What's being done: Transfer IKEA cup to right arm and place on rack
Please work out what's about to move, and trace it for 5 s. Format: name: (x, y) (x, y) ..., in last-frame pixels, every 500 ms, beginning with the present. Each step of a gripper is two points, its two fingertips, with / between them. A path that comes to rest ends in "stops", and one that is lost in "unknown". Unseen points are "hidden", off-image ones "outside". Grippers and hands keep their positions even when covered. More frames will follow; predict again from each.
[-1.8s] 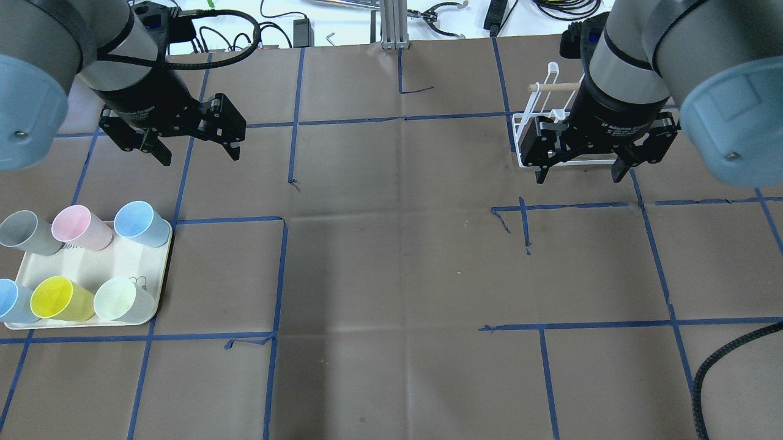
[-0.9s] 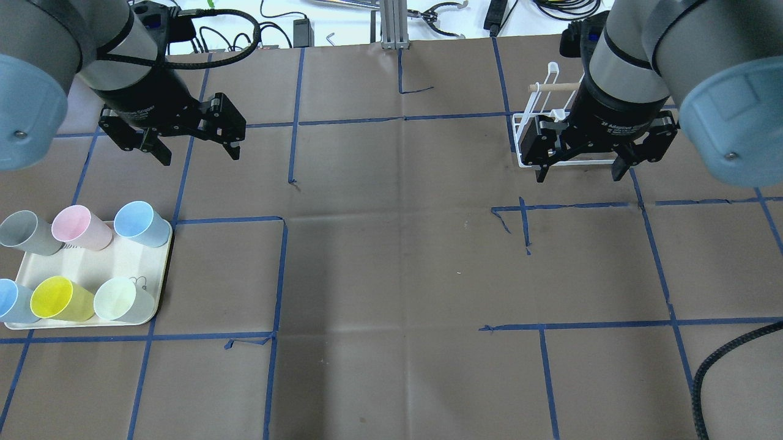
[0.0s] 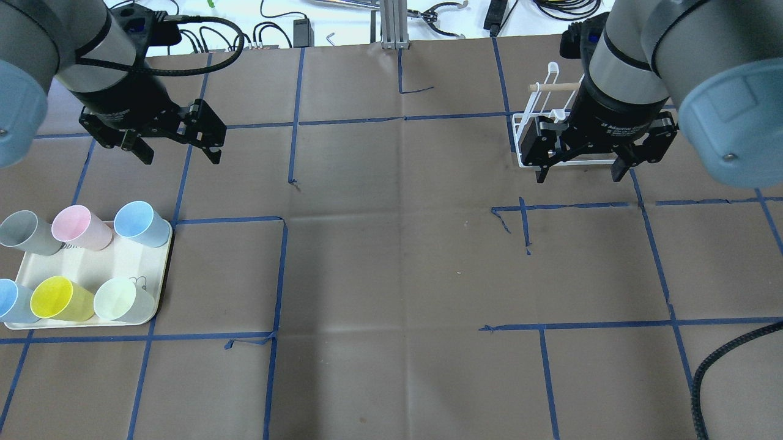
light blue cup: (142, 224) (142, 224) (142, 224) (142, 224) (142, 224) (142, 225) (140, 228) (130, 220) (124, 193) (145, 150) (215, 119)
robot's left gripper: (153, 160)/(214, 159) (83, 173)/(142, 172) (78, 183)/(132, 183) (110, 217)/(157, 216) (129, 228)/(173, 228) (133, 229)/(175, 229) (142, 228)/(164, 228) (146, 221)/(148, 221) (129, 189)/(130, 189) (159, 144)/(160, 144) (231, 113)/(232, 113)
robot's right gripper: (541, 178)/(610, 177) (540, 177)/(608, 177) (539, 177)/(607, 176) (539, 175)/(607, 173) (517, 135)/(580, 137) (471, 97)/(525, 113) (441, 71)/(479, 115) (447, 64)/(464, 121) (454, 89)/(465, 142) stops

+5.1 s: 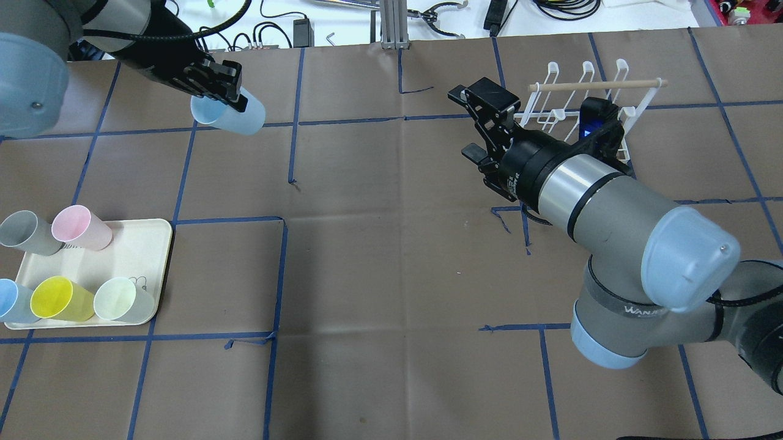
light blue cup: (229, 111) (284, 91) (331, 103) (356, 115) (372, 127) (389, 139) stops
robot's left gripper: (243, 105)/(244, 105) (298, 85)/(299, 86) (341, 110)/(342, 111) (373, 152)/(374, 153) (394, 161)/(395, 162) (396, 160)/(397, 161) (396, 160)/(397, 162) (396, 160)/(397, 161) (396, 160)/(397, 161) (396, 159)/(397, 161) (387, 148)/(401, 163)
robot's right gripper: (455, 93)/(466, 145) (454, 95)/(465, 147) (453, 96)/(465, 149) (455, 101)/(467, 154) (440, 125)/(449, 180) (417, 121)/(428, 176) (403, 115)/(414, 169) (395, 107)/(407, 162) (394, 110)/(406, 161) (392, 115)/(402, 154) (392, 114)/(402, 153)

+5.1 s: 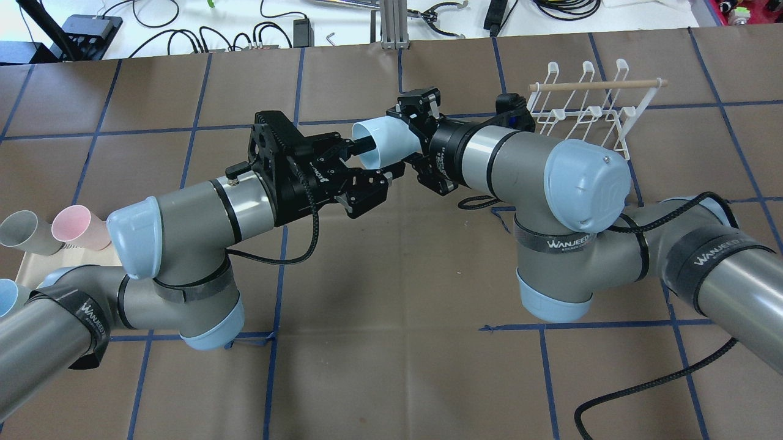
light blue cup: (387, 141) (425, 102) (463, 64) (501, 26) (521, 28) (539, 34) (556, 41) (550, 64) (543, 84) stops
robot's left gripper: (382, 144)/(403, 163) (342, 127)/(380, 156) (277, 108)/(316, 126) (226, 74)/(271, 75) (198, 103)/(251, 100) (168, 177)/(230, 173) (159, 191)/(223, 188) (106, 220)/(169, 216) (27, 277)/(89, 273) (41, 289)/(98, 284) (88, 287)/(136, 283)
robot's right gripper: (393, 113)/(402, 152) (405, 89)/(415, 128) (454, 32)/(467, 69) outside/(528, 20) outside outside (550, 17)/(585, 18) (546, 38)/(580, 39) (539, 43)/(586, 45) (547, 6)/(597, 11) outside/(586, 6)

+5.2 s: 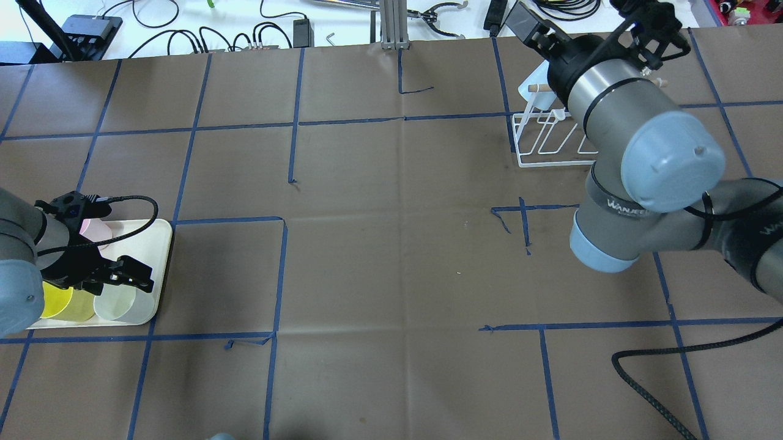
white cup: (124, 299) (124, 299) (120, 298) (110, 295) (111, 249) (173, 167) (236, 84) (291, 44) (327, 55) (342, 81) (358, 107)
robot's left gripper: (102, 289)/(149, 286) (112, 302)/(158, 301) (113, 305)/(152, 304) (126, 297)/(129, 297) (98, 254)/(100, 254) (119, 154)/(121, 155) (230, 74)/(232, 74) (300, 36)/(301, 36) (339, 76)/(340, 76) (366, 135)/(367, 136) (373, 146)/(374, 147)
robot's right gripper: (518, 10)/(559, 41) (471, 41)/(491, 89) (442, 60)/(451, 115) (441, 67)/(448, 123) (441, 68)/(448, 124) (441, 68)/(448, 124) (441, 69)/(448, 124) (443, 93)/(449, 147) (448, 86)/(447, 144) (444, 82)/(440, 141) (424, 101)/(422, 159)

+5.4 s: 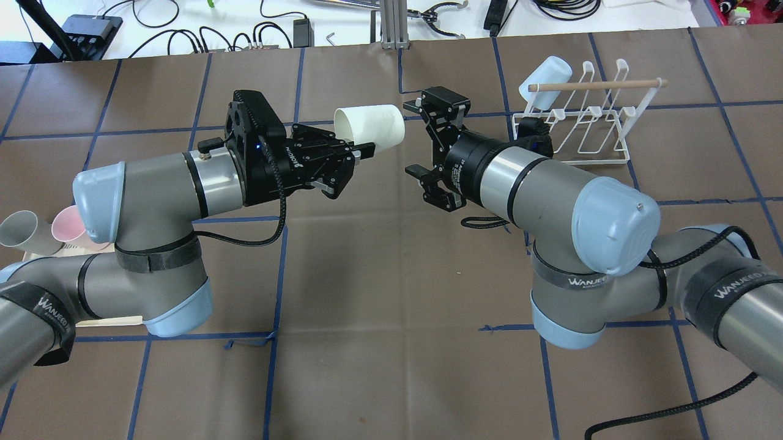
white cup: (369, 127) (369, 127) (369, 127) (369, 127) (367, 126) (367, 127) (366, 128) (372, 122) (402, 91) (455, 64) (525, 35)
robot's left gripper: (373, 146)/(374, 147) (373, 146)/(374, 147) (374, 146)/(375, 147) (374, 146)/(375, 147) (374, 146)/(374, 147) (372, 141)/(376, 146) (353, 128)/(379, 157) (288, 114)/(324, 142) (233, 118)/(273, 132) (183, 139)/(229, 144) (152, 136)/(209, 141)
robot's right gripper: (409, 107)/(410, 165) (394, 105)/(398, 163) (380, 94)/(385, 151) (376, 93)/(381, 148) (373, 99)/(378, 141) (372, 100)/(377, 141) (372, 101)/(376, 142) (373, 98)/(378, 139) (407, 62)/(415, 101) (456, 32)/(472, 64) (520, 6)/(546, 25)

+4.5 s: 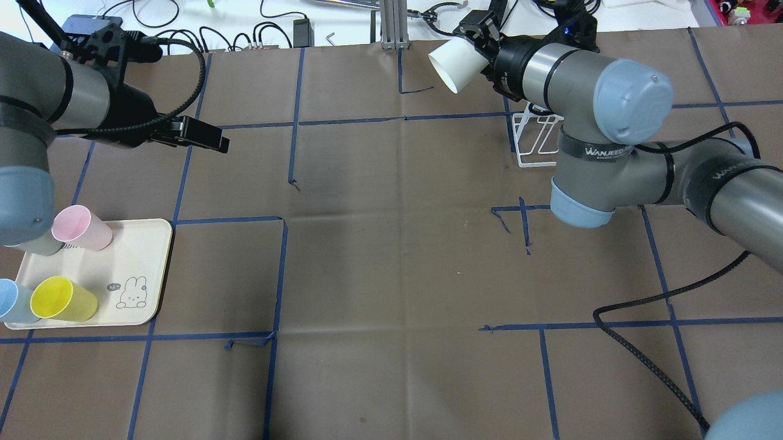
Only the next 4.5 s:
white cup: (459, 62) (530, 33) (588, 13) (629, 10) (635, 28) (627, 51) (615, 77) stops
robot's left gripper: (180, 140)/(226, 145) (152, 136)/(210, 140) (164, 159)/(227, 157) (166, 168)/(228, 165) (166, 162)/(228, 158) (172, 161)/(234, 155) stops
robot's right gripper: (460, 31)/(477, 62) (524, 4)/(551, 22) outside outside (625, 7)/(659, 5) (616, 30)/(649, 28) (611, 41)/(646, 40) (610, 35)/(656, 34) (613, 14)/(662, 14) (581, 30)/(634, 30)

